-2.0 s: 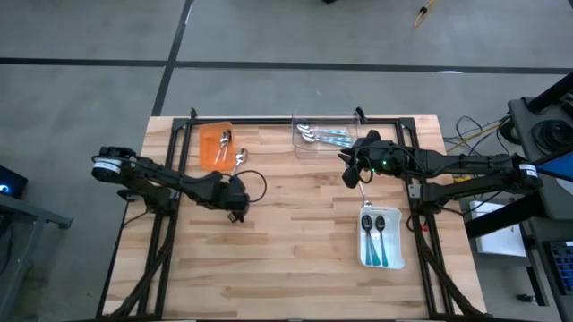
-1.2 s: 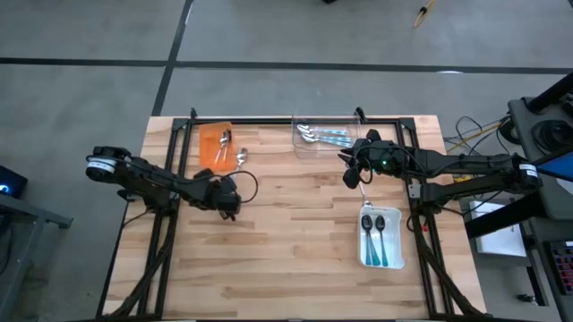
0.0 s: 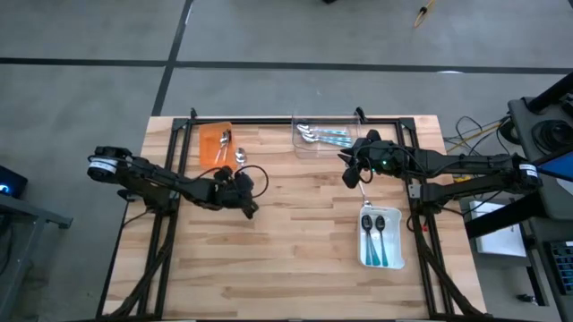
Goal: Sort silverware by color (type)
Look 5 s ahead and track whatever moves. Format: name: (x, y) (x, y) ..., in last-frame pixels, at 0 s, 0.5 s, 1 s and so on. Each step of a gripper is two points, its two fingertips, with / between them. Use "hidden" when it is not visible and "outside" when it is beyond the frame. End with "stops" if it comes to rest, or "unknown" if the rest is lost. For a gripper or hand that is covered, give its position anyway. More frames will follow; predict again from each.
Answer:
blue-handled metal spoon: (239, 173) (239, 173) (239, 173) (239, 173) (241, 173) (249, 172) (267, 168) (279, 157) stops
robot's left gripper: (250, 184)/(252, 188) (249, 179)/(251, 183) (244, 187)/(248, 188) (241, 186)/(249, 188) (243, 187)/(252, 190) (248, 189)/(250, 189) (255, 185)/(257, 186) (270, 167)/(271, 168) (259, 162)/(261, 163) (264, 164)/(265, 166) (268, 166)/(269, 167)
robot's right gripper: (338, 154)/(340, 152) (329, 158)/(331, 156) (332, 161)/(333, 158) (331, 161)/(333, 158) (331, 161)/(333, 158) (331, 161)/(333, 158) (331, 160)/(332, 157) (319, 159)/(320, 157) (293, 166)/(293, 164) (280, 157)/(283, 150) (277, 152)/(280, 146)

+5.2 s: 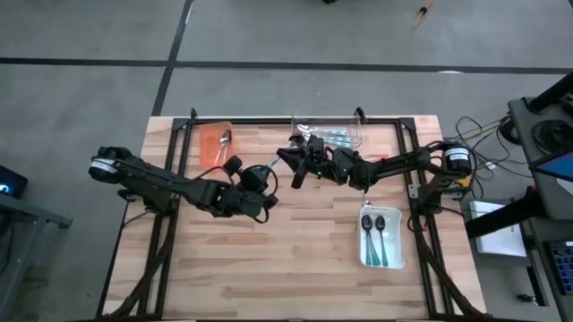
blue-handled metal spoon: (282, 155) hidden hidden (336, 171) (337, 171) (337, 173) (336, 174) (326, 171) (318, 168) stops
robot's left gripper: (268, 166)/(269, 168) (271, 174)/(275, 181) (294, 187)/(296, 200) (301, 166)/(303, 178) (320, 166)/(322, 176) (320, 166)/(320, 167) (317, 166)/(317, 166) (305, 163)/(305, 163) (282, 155)/(282, 155) (283, 159)/(283, 159) (290, 161)/(290, 161)
robot's right gripper: (278, 150)/(279, 149) (293, 163)/(293, 162) (330, 171)/(330, 171) (333, 175)/(333, 174) (334, 175)/(334, 174) (334, 175)/(334, 174) (333, 177)/(334, 171) (330, 169)/(332, 159) (321, 170)/(323, 159) (324, 180)/(328, 169) (322, 180)/(325, 170)

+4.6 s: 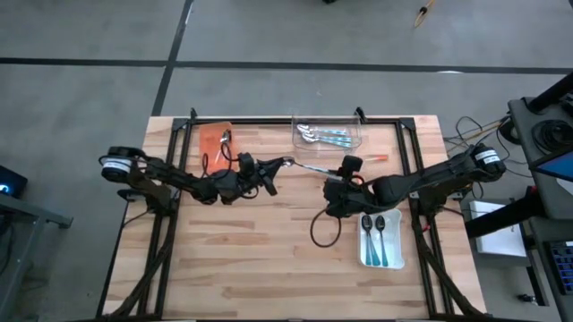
blue-handled metal spoon: (311, 167) (315, 166) (319, 165) (321, 165) (321, 165) (321, 165) (322, 160) (322, 152) (322, 143) (323, 135) (325, 133)
robot's left gripper: (283, 159)/(283, 159) (292, 160)/(292, 160) (292, 157)/(292, 157) (294, 159)/(294, 159) (294, 159)/(294, 159) (294, 158)/(294, 158) (294, 159)/(294, 159) (292, 157)/(295, 160) (275, 155)/(282, 161) (263, 156)/(269, 162) (263, 156)/(269, 162)
robot's right gripper: (325, 181)/(329, 171) (320, 180)/(323, 170) (314, 181)/(316, 170) (313, 171)/(315, 162) (313, 166)/(315, 159) (314, 162)/(316, 156) (313, 164)/(313, 163) (315, 161)/(315, 161) (316, 145)/(316, 145) (315, 134)/(315, 134) (324, 134)/(324, 134)

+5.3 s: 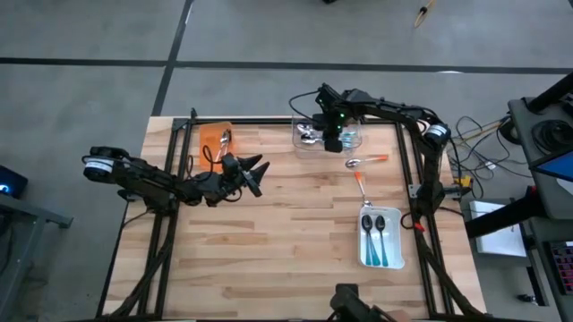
blue-handled metal spoon: (325, 135) (323, 136) (322, 136) (321, 138) (323, 141) (324, 144) stops
robot's left gripper: (263, 156)/(269, 162) (263, 156)/(269, 162) (263, 156)/(269, 163) (263, 157)/(269, 163) (263, 157)/(269, 163) (263, 157)/(269, 163) (263, 157)/(269, 163) (262, 156)/(269, 162) (247, 141)/(255, 150) (239, 137)/(247, 146) (239, 137)/(247, 146)

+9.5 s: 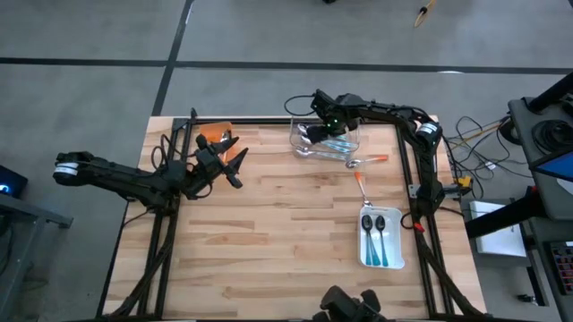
robot's right gripper: (323, 138)/(330, 136) (319, 142)/(326, 139) (319, 142)/(326, 139) (320, 140)/(325, 138) (322, 139)/(324, 138) (318, 142)/(322, 140) (315, 140)/(321, 137) (316, 144)/(320, 141) stops

